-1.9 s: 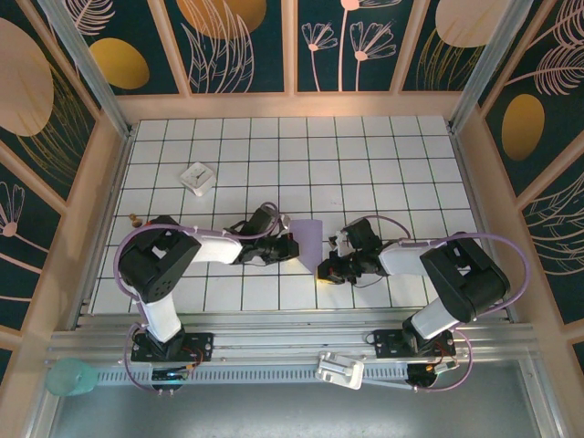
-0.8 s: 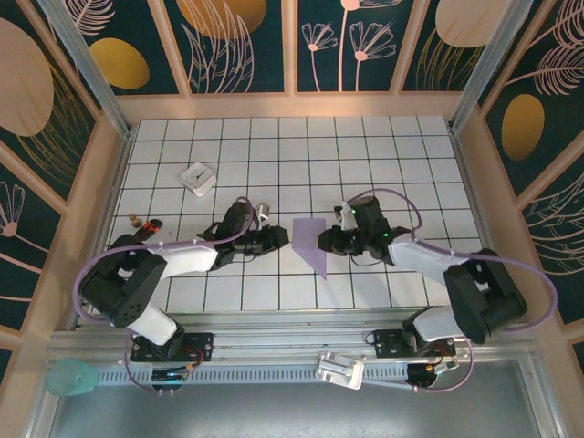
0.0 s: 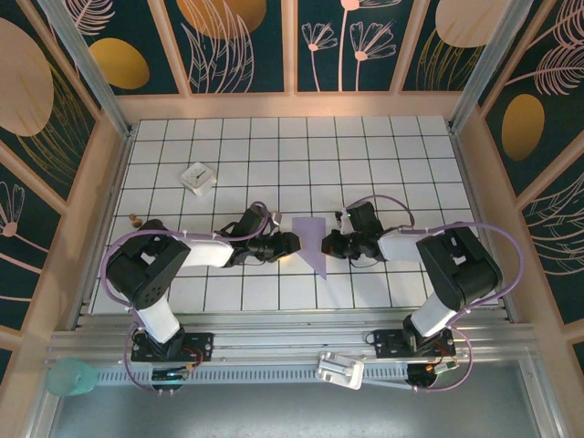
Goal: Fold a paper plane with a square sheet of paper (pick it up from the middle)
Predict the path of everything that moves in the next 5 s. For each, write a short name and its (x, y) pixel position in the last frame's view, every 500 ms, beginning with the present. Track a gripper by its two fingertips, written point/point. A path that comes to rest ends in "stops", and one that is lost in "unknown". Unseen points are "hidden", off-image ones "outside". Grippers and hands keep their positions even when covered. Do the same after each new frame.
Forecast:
folded purple paper: (310, 244) (311, 244) (310, 243) (310, 242) (311, 242) (311, 242) (311, 242) (308, 243) (302, 241) (300, 238) (298, 237)
robot's left gripper: (290, 252)/(300, 247) (289, 251)/(299, 246) (289, 251)/(300, 246) (292, 248)/(303, 243) (290, 247)/(301, 240) (294, 245)/(303, 238) (297, 242)/(303, 239) (298, 242)/(298, 241) (291, 239)/(291, 238) stops
robot's right gripper: (322, 249)/(322, 249) (321, 244)/(322, 245) (324, 247)/(324, 247) (324, 247)/(324, 247) (324, 247)/(324, 247) (324, 247)/(324, 247) (324, 247)/(324, 247) (322, 246)/(324, 247) (306, 245)/(316, 243) (296, 259)/(308, 255) (295, 257)/(307, 253)

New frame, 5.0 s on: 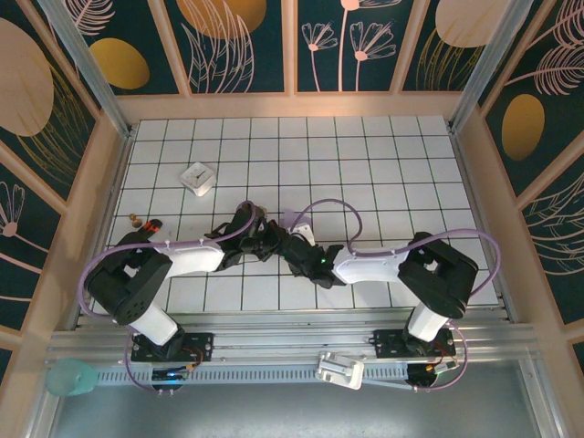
folded purple paper: (298, 237) (296, 242) (294, 242) (294, 242) (293, 241) (293, 241) (294, 241) (294, 242) (295, 243) (294, 245) (293, 248)
robot's left gripper: (289, 239)/(289, 239) (288, 241)/(288, 241) (288, 242)/(288, 241) (288, 242)/(288, 242) (288, 243)/(288, 243) (286, 242)/(289, 239) (277, 241)/(287, 233) (274, 241)/(286, 234) (272, 249)/(286, 238) (283, 248)/(295, 235) (285, 237)/(296, 224)
robot's right gripper: (296, 257)/(308, 253) (298, 254)/(308, 251) (299, 253)/(305, 251) (299, 253)/(305, 252) (301, 253)/(304, 252) (304, 250)/(304, 250) (305, 252)/(305, 252) (306, 252)/(306, 252) (309, 253)/(309, 253) (307, 248)/(307, 248) (308, 254)/(308, 254)

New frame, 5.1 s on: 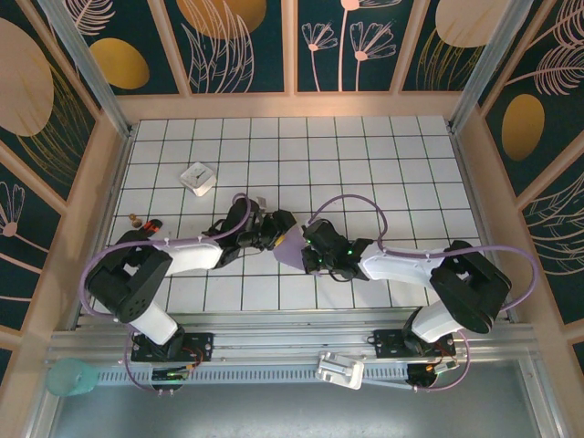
robot's left gripper: (286, 233)/(296, 222) (283, 233)/(290, 227) (282, 229)/(283, 228) (284, 227)/(284, 227) (284, 227)/(285, 227) (271, 217)/(283, 210) (266, 239)/(277, 232) (272, 238)/(282, 231) (275, 240)/(285, 234) (279, 243)/(289, 238) (292, 244)/(299, 240)

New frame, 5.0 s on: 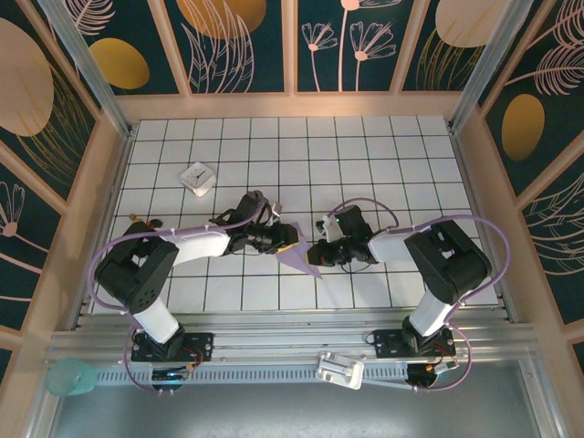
robot's left gripper: (292, 244)/(299, 240) (300, 238)/(304, 235) (295, 235)/(299, 232) (292, 236)/(296, 233) (306, 235)/(312, 232) (304, 233)/(309, 230) (298, 236)/(303, 232) (295, 233)/(302, 228) (300, 238)/(307, 234) (299, 241)/(306, 236) (297, 243)/(304, 239)

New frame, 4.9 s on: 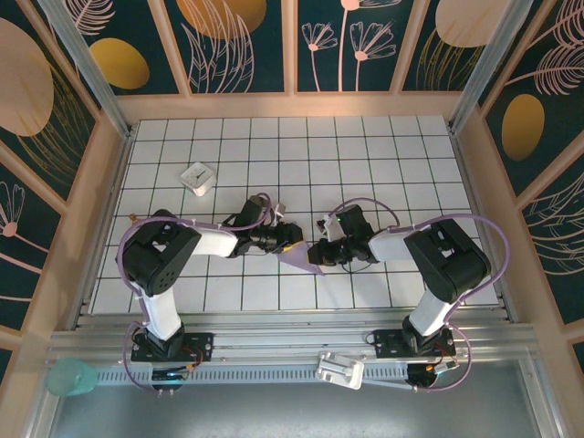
robot's right gripper: (307, 260)/(308, 260) (307, 260)/(308, 260) (307, 259)/(310, 259) (312, 263)/(314, 263) (315, 266)/(315, 266) (315, 265)/(317, 265) (317, 268)/(317, 268) (318, 270)/(318, 270) (318, 268)/(319, 269) (321, 273)/(321, 273) (322, 273)/(322, 273)

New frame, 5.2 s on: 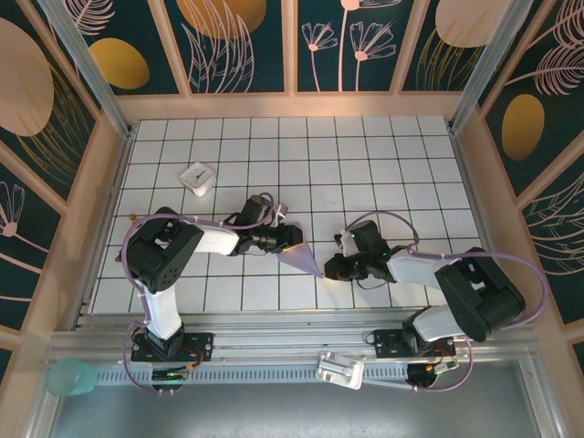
robot's right gripper: (324, 273)/(325, 273) (316, 261)/(317, 261) (308, 265)/(308, 265) (312, 268)/(312, 268) (314, 271)/(314, 271) (317, 273)/(317, 273) (320, 276)/(320, 276) (324, 279)/(324, 279) (323, 270)/(323, 270) (307, 267)/(307, 267) (311, 271)/(311, 271)

